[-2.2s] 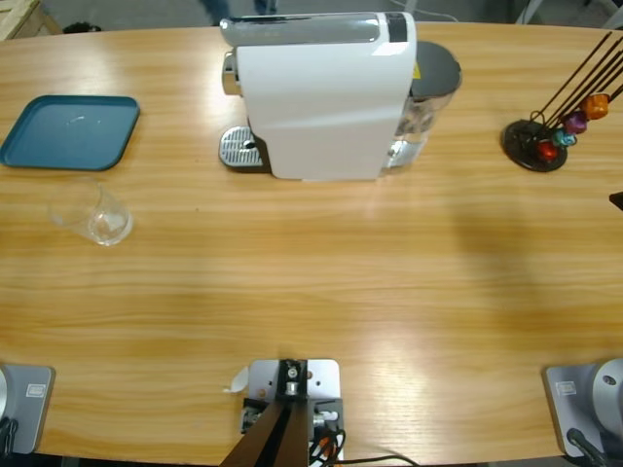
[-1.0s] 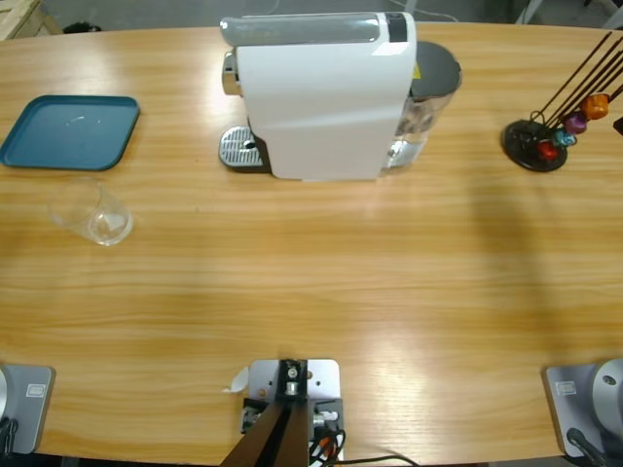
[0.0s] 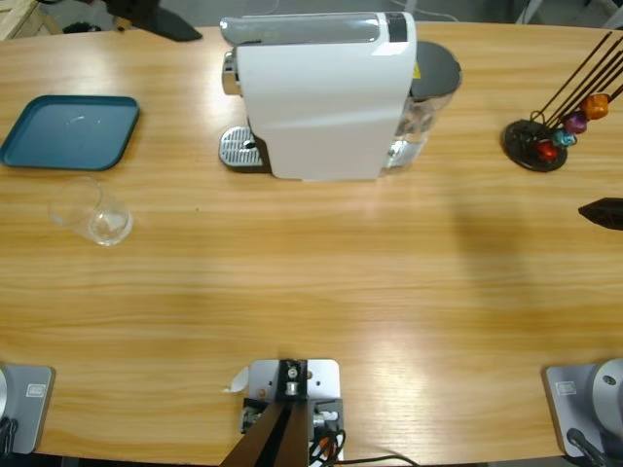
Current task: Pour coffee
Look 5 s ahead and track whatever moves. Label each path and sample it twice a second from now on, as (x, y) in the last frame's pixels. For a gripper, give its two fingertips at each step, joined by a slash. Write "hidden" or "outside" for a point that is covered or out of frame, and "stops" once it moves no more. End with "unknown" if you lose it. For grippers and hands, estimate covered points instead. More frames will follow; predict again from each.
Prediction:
silver coffee machine lever: (300, 30) (300, 30) (300, 30) (301, 28) (324, 18) (355, 12) (372, 12) stops
robot's left gripper: (183, 14)/outside (205, 6)/(206, 4) (208, 10)/(208, 10) (208, 2)/(208, 2) outside outside outside outside outside outside/(16, 136) outside/(27, 123)
robot's right gripper: (611, 205)/outside (610, 206)/outside (610, 206)/outside (610, 206)/outside (610, 206)/outside (609, 206)/outside (603, 197)/outside outside (596, 126)/outside (597, 117)/outside (599, 117)/outside

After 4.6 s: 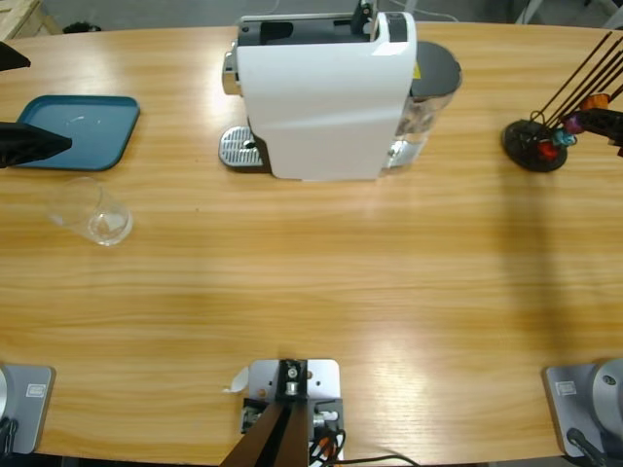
orange coffee capsule: (595, 106) (594, 105) (593, 103) (592, 102) (596, 102) (606, 87) hidden hidden hidden hidden (239, 5)
robot's left gripper: outside/(18, 135) outside/(27, 124) (3, 46)/(34, 130) (6, 47)/(37, 132) (8, 51)/(38, 135) (24, 93)/(52, 174) (29, 108)/(56, 187) (25, 113)/(52, 194) (10, 118)/(36, 201) outside/(14, 230) outside/(12, 240)
robot's right gripper: (595, 119)/outside (600, 118)/outside (599, 110)/(621, 113) (606, 108)/(606, 108) (608, 109)/(608, 109) (621, 92)/(621, 92) outside outside outside outside outside

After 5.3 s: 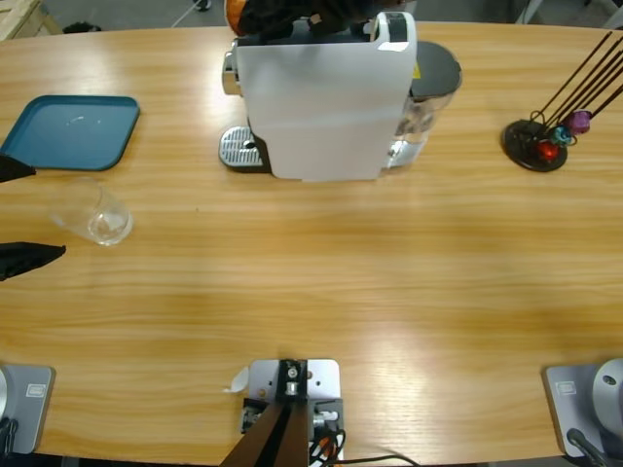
orange coffee capsule: (240, 13) (254, 19) (259, 24) hidden hidden hidden hidden hidden hidden hidden hidden
robot's left gripper: outside/(15, 249) outside/(14, 246) outside/(17, 250) outside/(20, 249) outside/(20, 247) outside/(21, 237) outside/(9, 232) outside outside stops
robot's right gripper: (269, 4)/(269, 4) (280, 11)/(280, 11) (282, 15)/(282, 15) (281, 17)/(281, 17) (264, 55)/outside (249, 49)/outside (357, 2)/(357, 2) (464, 2)/(464, 2) outside outside outside

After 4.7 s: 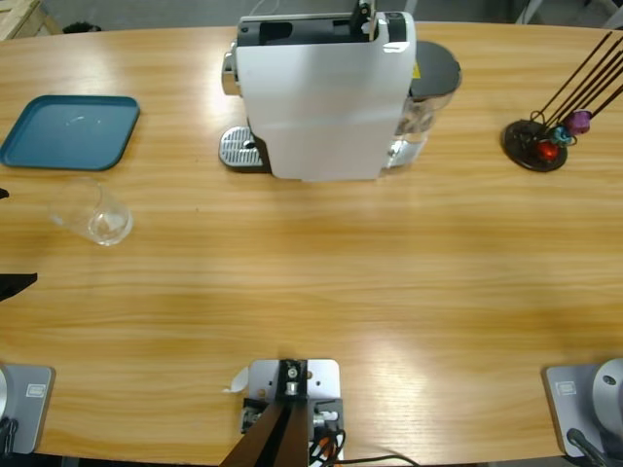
silver coffee machine lever: (371, 12) (368, 12) (362, 12) (354, 13) (330, 14) (302, 17) (297, 21) (297, 25) (298, 30) stops
robot's left gripper: outside outside outside outside outside outside/(6, 282) outside/(7, 278) outside/(11, 277) outside/(13, 277) outside/(23, 229) outside/(28, 224)
robot's right gripper: outside outside outside outside outside outside (261, 2)/(261, 2) (260, 15)/(260, 15) (272, 26)/(279, 29) outside outside

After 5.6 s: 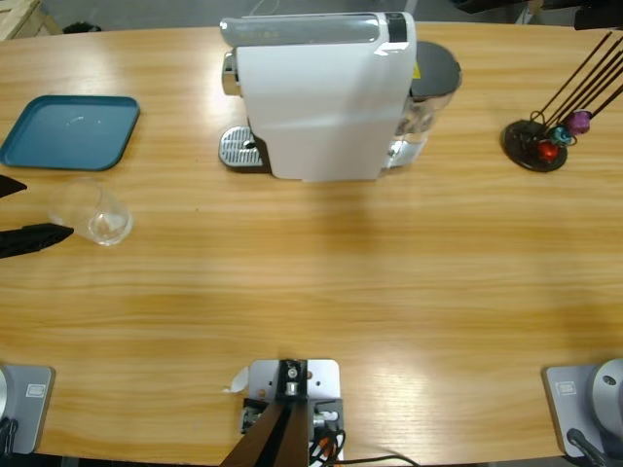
clear glass cup: (91, 211) (91, 211) (91, 211) (113, 182) (133, 162) (138, 159) (142, 156) (158, 142) (175, 129) (193, 119) (217, 124)
robot's left gripper: outside/(44, 232) (8, 187)/(52, 229) (35, 190)/(75, 230) (46, 195)/(70, 218) (45, 181)/(86, 220) (85, 138)/(128, 165) (110, 135)/(137, 151) (129, 149)/(134, 154) (155, 103)/(155, 103) (189, 108)/(189, 108) (221, 104)/(221, 104)
robot's right gripper: outside (465, 14)/outside (464, 23)/(567, 3) (461, 25)/(564, 5) (460, 26)/(563, 6) (459, 36)/(559, 15) (432, 49)/(528, 26) (431, 51)/(527, 28) (437, 47)/(532, 26) (447, 42)/(542, 23) (449, 46)/(542, 27)

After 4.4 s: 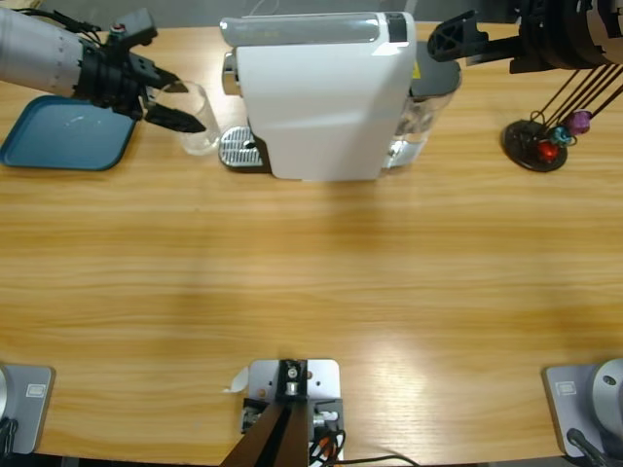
clear glass cup: (189, 118) (212, 123) (231, 127) stops
robot's left gripper: (180, 101)/(180, 101) (215, 99)/(215, 99) (227, 106)/(227, 106) (222, 85)/(233, 130) (224, 92)/(234, 138) (193, 80)/(207, 128) (100, 112)/(130, 150) (79, 151)/(115, 177) (89, 168)/(120, 208) (92, 165)/(123, 205) (97, 166)/(128, 205)
robot's right gripper: (446, 41)/(540, 23) (448, 46)/(542, 27) (449, 46)/(543, 27) (450, 45)/(543, 27) (448, 47)/(541, 29) (453, 59)/(545, 38) outside outside outside outside outside

